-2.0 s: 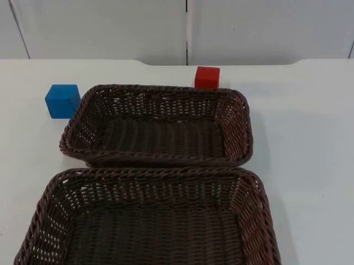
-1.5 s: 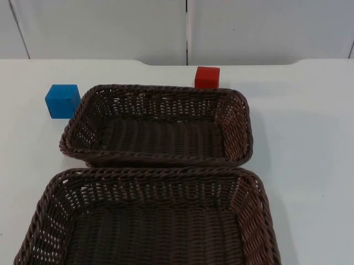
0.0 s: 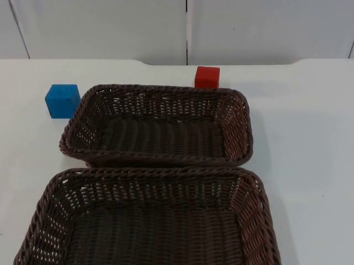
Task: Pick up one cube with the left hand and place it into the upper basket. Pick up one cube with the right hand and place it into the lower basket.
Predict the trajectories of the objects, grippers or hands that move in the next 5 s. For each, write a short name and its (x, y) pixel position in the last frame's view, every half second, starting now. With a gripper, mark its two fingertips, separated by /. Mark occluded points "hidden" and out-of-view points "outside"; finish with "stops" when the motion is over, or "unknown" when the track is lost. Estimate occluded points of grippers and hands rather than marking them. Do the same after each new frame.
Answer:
blue cube: (63, 101) (63, 101) (63, 101) (63, 101) (63, 101) (63, 101) (63, 101) (63, 101) (62, 93) (59, 74) (56, 55)
robot's left gripper: outside outside outside outside/(6, 73) outside/(21, 72) (2, 75)/(56, 75) (32, 76)/(78, 76) (45, 79)/(87, 77) (42, 92)/(82, 89) (47, 97)/(80, 94) (48, 64)/(71, 62)

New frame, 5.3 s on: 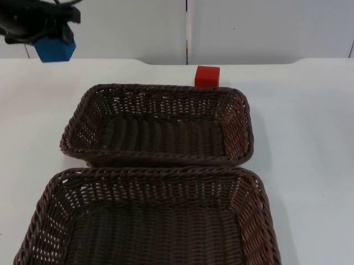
blue cube: (55, 44) (69, 40) (103, 48) (132, 65) (147, 89) (150, 99) (152, 103) (152, 117) (151, 126) stops
robot's left gripper: (46, 40)/(69, 38) (58, 38)/(81, 35) (96, 44)/(120, 44) (137, 53)/(160, 56) (135, 86)/(159, 90) (145, 92)/(168, 96) (145, 90)/(168, 94) (145, 114)/(167, 118) (145, 115)/(167, 120) (144, 123)/(167, 127) (133, 71)/(179, 77)

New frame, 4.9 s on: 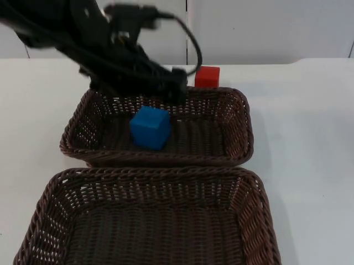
robot's left gripper: (135, 90)/(178, 98) (123, 32)/(174, 38) outside outside/(110, 3) outside outside outside outside outside outside outside
robot's right gripper: outside outside outside outside outside outside outside outside outside (240, 13)/(284, 13) (211, 51)/(249, 54)

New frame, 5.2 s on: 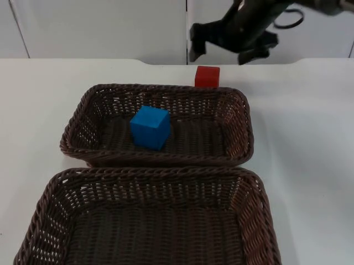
red cube: (207, 80) (207, 80) (207, 80) (208, 73) (209, 69) hidden hidden hidden hidden hidden hidden
robot's right gripper: (194, 58)/(230, 62) (192, 61)/(228, 66) (189, 79)/(224, 85) (195, 77)/(217, 82) (200, 23)/(221, 27) outside outside outside outside outside outside

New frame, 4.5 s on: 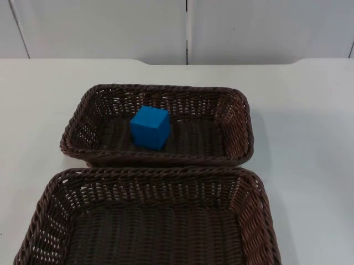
red cube: hidden hidden (226, 118) (211, 143) (188, 177) (169, 217) (170, 238) (172, 246) (176, 245) stops
robot's right gripper: outside outside (231, 65)/(252, 48) (199, 153)/(216, 124) (182, 181)/(198, 150) (157, 232)/(170, 201) (163, 251)/(175, 221) (163, 257)/(176, 224) (161, 261)/(177, 219) (144, 181)/(165, 138) (158, 51)/(188, 11)

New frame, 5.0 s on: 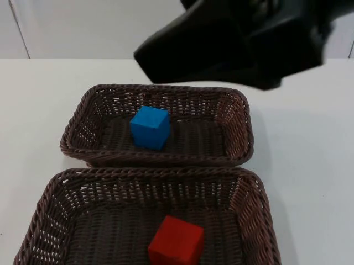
robot's right gripper: (158, 51)/(188, 11) (236, 10)/outside outside outside outside outside outside outside outside outside outside

